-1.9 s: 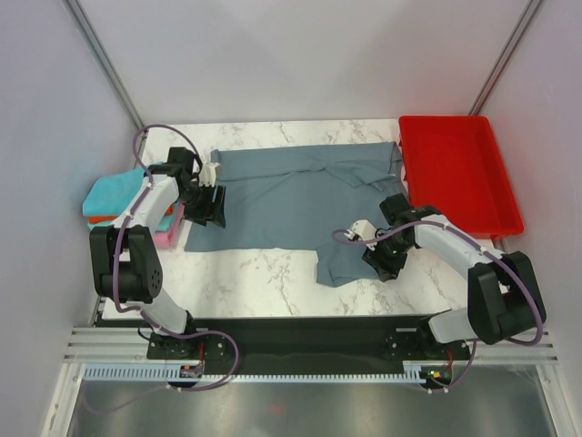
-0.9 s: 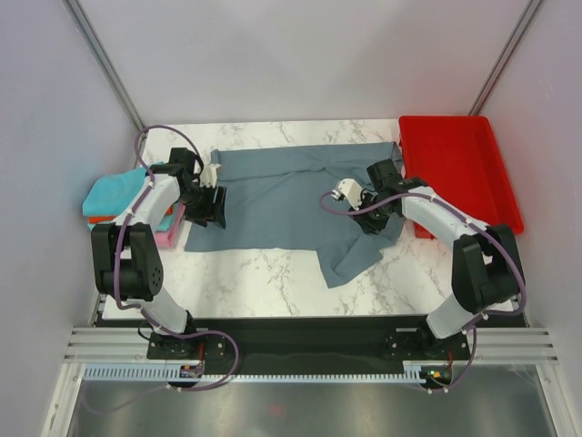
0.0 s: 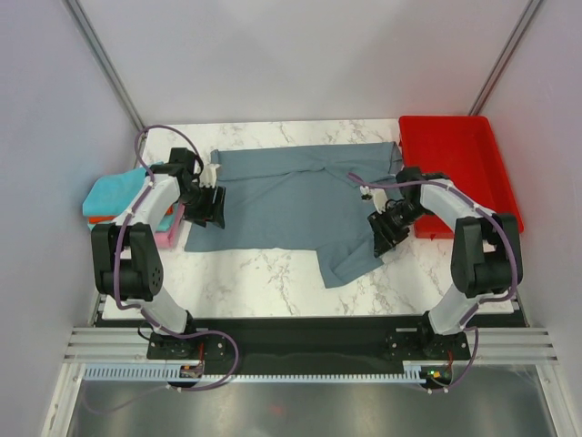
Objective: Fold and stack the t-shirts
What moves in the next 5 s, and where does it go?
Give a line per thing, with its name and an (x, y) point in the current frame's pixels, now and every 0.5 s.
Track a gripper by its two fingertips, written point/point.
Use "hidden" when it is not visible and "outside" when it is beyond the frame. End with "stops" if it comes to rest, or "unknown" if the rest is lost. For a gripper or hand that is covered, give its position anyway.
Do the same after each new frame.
grey-blue t-shirt: (306, 203) (306, 203) (306, 203) (306, 203) (306, 203) (306, 203) (306, 203) (305, 200) (304, 196) (303, 193) (303, 191)
robot's left gripper: (206, 225)/(224, 226) (199, 231)/(217, 232) (198, 232)/(217, 232) (194, 233)/(212, 232) (178, 243)/(194, 241) (183, 247)/(194, 245) (191, 248)/(191, 248) (190, 235)/(190, 235) (189, 232)/(189, 232) (191, 213)/(191, 213) (206, 192)/(206, 192)
robot's right gripper: (374, 255)/(379, 251) (377, 262)/(383, 259) (378, 264)/(383, 262) (380, 263)/(380, 263) (384, 254)/(384, 254) (384, 254)/(384, 254) (385, 251)/(385, 251) (392, 228)/(392, 228) (397, 199)/(397, 199) (392, 186)/(392, 186) (388, 170)/(388, 170)

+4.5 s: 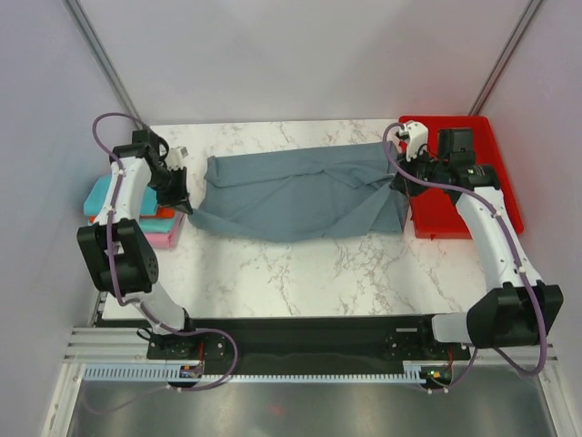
grey-blue t-shirt: (303, 193) (303, 191) (304, 185) (304, 182) stops
robot's left gripper: (192, 212)/(192, 212) (205, 191)/(205, 191) (203, 179)/(203, 179) (204, 166)/(204, 166) (203, 169)/(203, 169) (204, 162)/(226, 166) (211, 197)/(233, 200) (216, 204)/(235, 206) stops
robot's right gripper: (391, 185)/(391, 185) (388, 169)/(388, 169) (393, 142)/(393, 142) (391, 140)/(391, 140) (389, 140)/(389, 140) (383, 137)/(383, 137) (364, 155)/(377, 149) (349, 180)/(358, 176) (352, 189)/(360, 185) (354, 186)/(354, 186) (354, 169)/(354, 169)

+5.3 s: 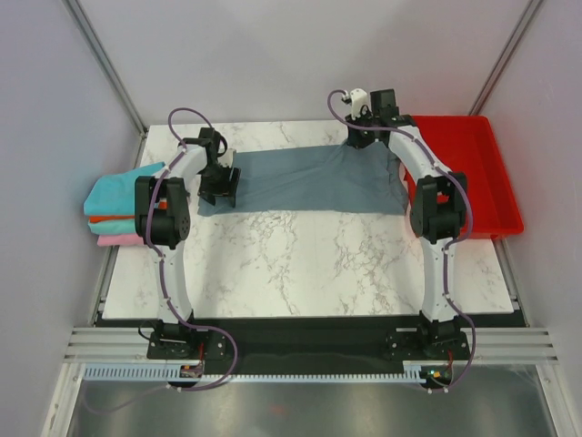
grey-blue t-shirt: (305, 178) (304, 180) (304, 180) (304, 179) (304, 183) (304, 187) (301, 189) (297, 190) (291, 190) (286, 191) (286, 194)
robot's left gripper: (216, 204)/(234, 206) (213, 185)/(236, 187) (210, 187)/(232, 189) (204, 191)/(225, 195) (212, 205)/(218, 206) (221, 239)/(226, 241) (207, 208)/(229, 216) (220, 183)/(238, 189) (206, 209)/(223, 213) (201, 229)/(218, 234) (210, 249)/(227, 256)
robot's right gripper: (347, 144)/(349, 143) (347, 157)/(361, 151) (352, 173)/(365, 171) (352, 174)/(364, 174) (349, 166)/(362, 167) (344, 157)/(358, 158) (344, 156)/(359, 156) (356, 173)/(371, 177) (351, 165)/(364, 170) (344, 155)/(357, 160) (330, 147)/(343, 151)

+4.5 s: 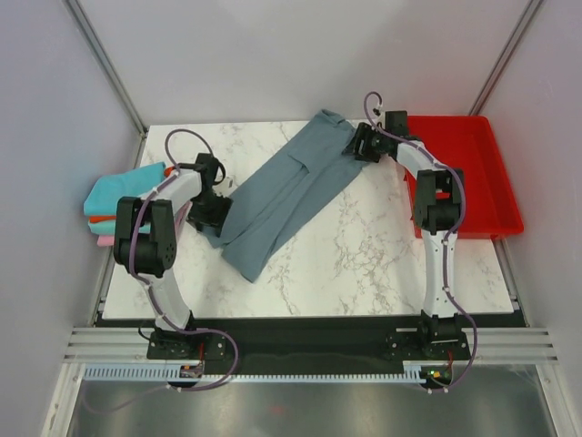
grey-blue t-shirt: (286, 191) (286, 194) (286, 197) (287, 198) (289, 199) (291, 200) (300, 205) (303, 207) stops
robot's left gripper: (202, 231)/(219, 236) (210, 249)/(227, 256) (214, 211)/(233, 219) (204, 222)/(223, 227) (206, 233)/(225, 238) (227, 244)/(227, 244) (253, 265)/(253, 265) (258, 267)/(258, 267) (259, 267)/(259, 267) (260, 264)/(268, 270) (240, 244)/(262, 255)
robot's right gripper: (344, 154)/(356, 159) (330, 147)/(343, 151) (341, 144)/(355, 148) (341, 166)/(354, 173) (338, 163)/(346, 167) (338, 160)/(341, 162) (340, 159)/(343, 160) (342, 158)/(345, 159) (344, 156)/(348, 158) (342, 153)/(348, 155) (360, 162)/(371, 168)

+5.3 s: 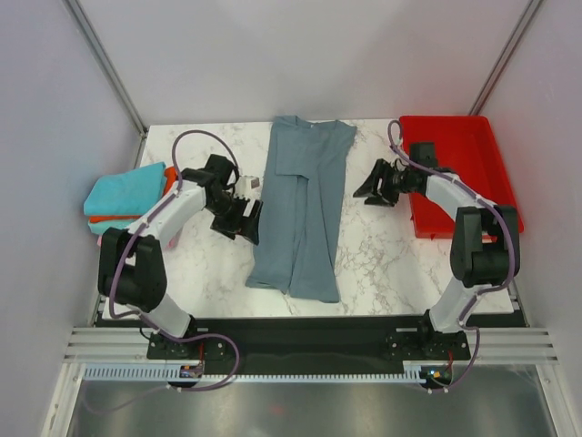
grey-blue t-shirt: (305, 207) (305, 207) (305, 207) (305, 207) (305, 207) (305, 207) (305, 207) (305, 206) (305, 203) (306, 190) (306, 176)
robot's left gripper: (236, 238)/(258, 243) (236, 255)/(255, 253) (240, 260)/(259, 256) (240, 265)/(258, 260) (244, 278)/(259, 272) (246, 283)/(260, 276) (252, 286)/(262, 282) (258, 283)/(259, 283) (262, 282)/(262, 282) (274, 236)/(274, 236) (276, 192)/(276, 192)
robot's right gripper: (355, 195)/(364, 202) (355, 264)/(365, 274) (359, 264)/(371, 275) (352, 269)/(364, 281) (339, 277)/(350, 289) (329, 282)/(340, 294) (322, 284)/(332, 293) (330, 291)/(331, 292) (335, 282)/(335, 282) (343, 239)/(343, 239) (332, 187)/(332, 187)

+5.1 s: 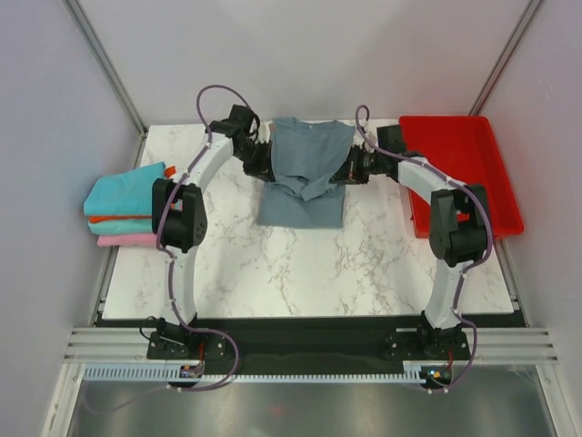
grey-blue t-shirt: (306, 173) (306, 168) (306, 168) (306, 168) (306, 168) (306, 168) (306, 168) (307, 169) (308, 171) (310, 184) (310, 198)
robot's left gripper: (274, 181)/(274, 181) (273, 168)/(273, 168) (258, 154)/(281, 157) (251, 197)/(273, 196) (255, 215)/(275, 211) (258, 213)/(276, 208) (260, 214)/(272, 210) (265, 216)/(267, 215) (268, 220)/(268, 220) (269, 220)/(269, 220) (264, 230)/(264, 230)
robot's right gripper: (331, 181)/(331, 181) (329, 170)/(329, 170) (332, 164)/(341, 168) (334, 193)/(343, 205) (327, 201)/(337, 213) (330, 214)/(340, 225) (329, 209)/(338, 217) (335, 217)/(337, 218) (346, 213)/(346, 213) (351, 210)/(351, 210) (352, 229)/(352, 229)

